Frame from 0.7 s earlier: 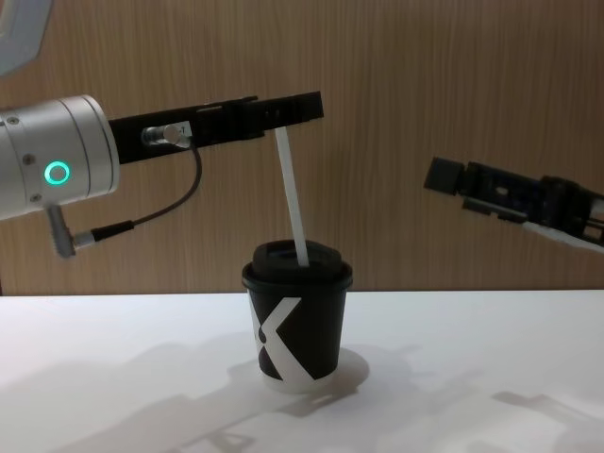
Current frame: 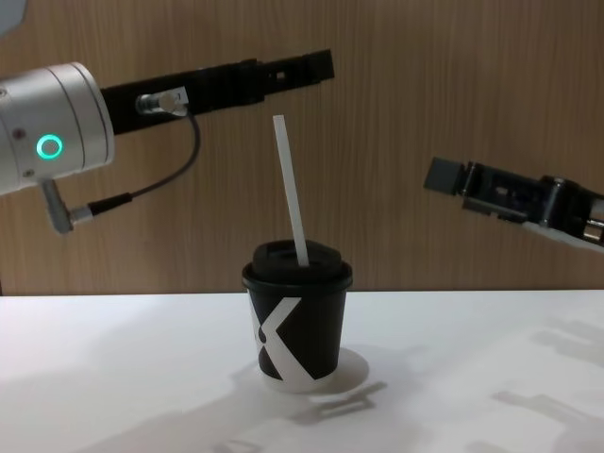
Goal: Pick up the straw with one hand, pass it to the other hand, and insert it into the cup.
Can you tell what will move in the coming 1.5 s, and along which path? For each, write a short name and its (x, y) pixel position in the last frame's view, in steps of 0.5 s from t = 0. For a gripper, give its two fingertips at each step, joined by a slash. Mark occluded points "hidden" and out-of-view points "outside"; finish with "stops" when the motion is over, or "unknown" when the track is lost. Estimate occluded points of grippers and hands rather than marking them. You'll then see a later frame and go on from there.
left gripper: (328, 64)/(314, 73) (330, 18)/(317, 29) (330, 1)/(317, 8) (330, 0)/(317, 4)

